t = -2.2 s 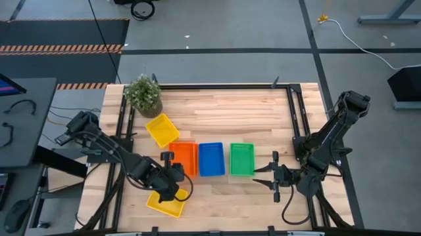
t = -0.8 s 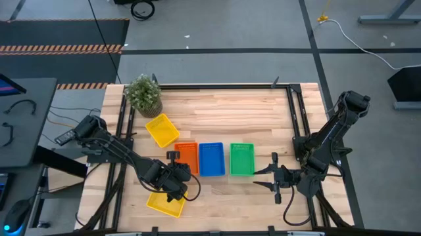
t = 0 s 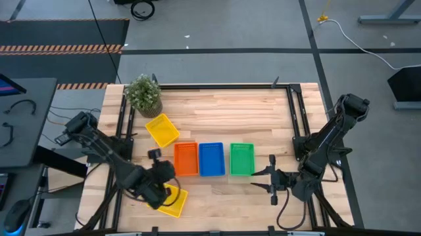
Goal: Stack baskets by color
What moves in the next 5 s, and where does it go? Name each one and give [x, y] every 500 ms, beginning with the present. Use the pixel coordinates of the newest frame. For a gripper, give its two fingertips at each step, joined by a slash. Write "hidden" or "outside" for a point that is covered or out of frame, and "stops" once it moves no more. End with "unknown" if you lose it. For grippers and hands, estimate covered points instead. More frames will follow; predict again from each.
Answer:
yellow plastic basket: [167, 199] [167, 199] [167, 199] [167, 199] [167, 199] [165, 200] [162, 201] [159, 202] [211, 175] [258, 162] [274, 153]
robot's left gripper: [173, 166]/[174, 168] [148, 187]/[149, 188] [148, 207]/[149, 208] [180, 204]/[181, 205] [181, 201]/[188, 204] [178, 206]/[184, 208] [162, 223]/[163, 224] [159, 223]/[159, 223] [200, 191]/[200, 191] [250, 176]/[250, 176] [265, 169]/[265, 169]
robot's right gripper: [251, 183]/[251, 176] [239, 183]/[240, 175] [232, 185]/[231, 177] [230, 182]/[229, 174] [231, 184]/[230, 176] [231, 184]/[230, 176] [234, 186]/[232, 178] [249, 188]/[247, 180] [274, 193]/[272, 185] [293, 190]/[292, 181] [294, 187]/[293, 179]

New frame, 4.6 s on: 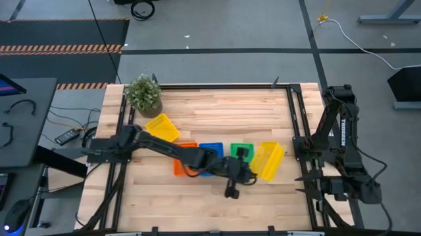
yellow plastic basket: [267, 161] [274, 154] [272, 156] [268, 157] [274, 159] [279, 160] [279, 160] [277, 159] [271, 158] [263, 157] [261, 157]
robot's left gripper: [256, 175]/[256, 175] [266, 169]/[266, 169] [267, 171]/[267, 172] [263, 171]/[263, 172] [265, 169]/[266, 176] [232, 162]/[233, 169] [201, 165]/[202, 167] [166, 159]/[167, 159] [159, 160]/[160, 160] [160, 160]/[160, 161] [157, 161]/[157, 161]
robot's right gripper: [296, 190]/[295, 181] [293, 186]/[292, 178] [286, 180]/[286, 172] [286, 180]/[286, 172] [286, 180]/[286, 172] [267, 183]/[266, 176] [266, 166]/[268, 161] [275, 153]/[276, 152] [257, 153]/[257, 153] [250, 150]/[250, 150] [262, 160]/[262, 160]

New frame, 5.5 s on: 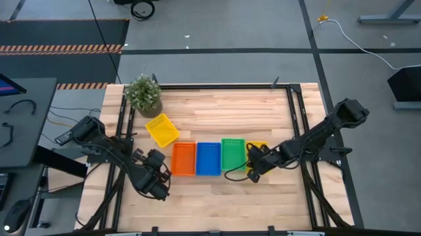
yellow plastic basket: [162, 130] [162, 130] [162, 130] [162, 130] [162, 130] [162, 130] [162, 130] [162, 130] [162, 130] [161, 131] [174, 128]
robot's left gripper: [156, 159]/[157, 159] [157, 157]/[157, 157] [164, 154]/[164, 154] [162, 155]/[162, 155] [157, 167]/[157, 167] [169, 169]/[169, 169] [156, 156]/[157, 156] [157, 136]/[161, 141] [162, 142]/[165, 150] [162, 143]/[164, 149] [159, 139]/[159, 139]
robot's right gripper: [247, 166]/[247, 166] [244, 163]/[244, 163] [225, 166]/[225, 166] [223, 170]/[223, 170] [239, 175]/[239, 175] [244, 178]/[244, 178] [252, 173]/[252, 173] [252, 182]/[252, 182] [250, 184]/[250, 184] [247, 181]/[247, 181] [235, 177]/[235, 176]

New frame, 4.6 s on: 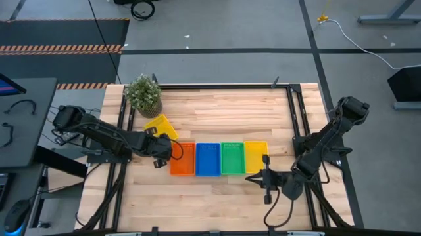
yellow plastic basket: [161, 131] [177, 127] [207, 132] [221, 133] [223, 134] [225, 136] [233, 141] [250, 151] [260, 159] stops
robot's left gripper: [162, 145]/[163, 149] [166, 140]/[166, 140] [202, 151]/[202, 151] [216, 150]/[216, 150] [216, 149]/[216, 150] [217, 150]/[217, 151] [205, 136]/[207, 145] [182, 135]/[188, 143] [176, 144]/[182, 150] stops
robot's right gripper: [245, 179]/[245, 179] [235, 175]/[235, 174] [231, 168]/[230, 161] [225, 156]/[224, 148] [226, 153]/[226, 151] [228, 152]/[228, 152] [234, 153]/[234, 153] [258, 172]/[258, 171] [266, 173]/[266, 173] stops

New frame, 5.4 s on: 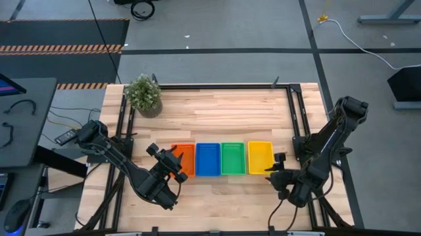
robot's left gripper: [177, 146]/[183, 152] [178, 147]/[183, 152] [178, 147]/[184, 153] [174, 150]/[180, 156] [156, 158]/[157, 159] [158, 155]/[158, 155] [166, 148]/[166, 148] [158, 146]/[159, 146] [165, 149]/[165, 149] [159, 146]/[159, 146] [189, 163]/[189, 163]
robot's right gripper: [266, 177]/[265, 170] [262, 177]/[262, 170] [257, 174]/[257, 173] [255, 174]/[255, 172] [258, 176]/[257, 170] [274, 153]/[274, 153] [268, 161]/[268, 161] [270, 164]/[270, 163] [267, 158]/[267, 158] [273, 155]/[273, 155] [255, 170]/[255, 170]

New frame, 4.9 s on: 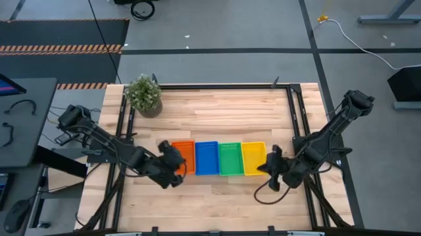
robot's left gripper: [185, 160]/[185, 160] [189, 172]/[189, 172] [190, 168]/[190, 168] [189, 175]/[189, 175] [191, 168]/[191, 168] [187, 160]/[187, 160] [194, 145]/[194, 145] [178, 131]/[178, 131] [167, 133]/[167, 133] [163, 131]/[163, 131] [164, 136]/[164, 137]
robot's right gripper: [258, 168]/[258, 168] [252, 171]/[252, 171] [251, 172]/[251, 172] [251, 172]/[251, 172] [260, 166]/[260, 166] [266, 151]/[266, 151] [269, 142]/[269, 142] [264, 143]/[264, 143] stops

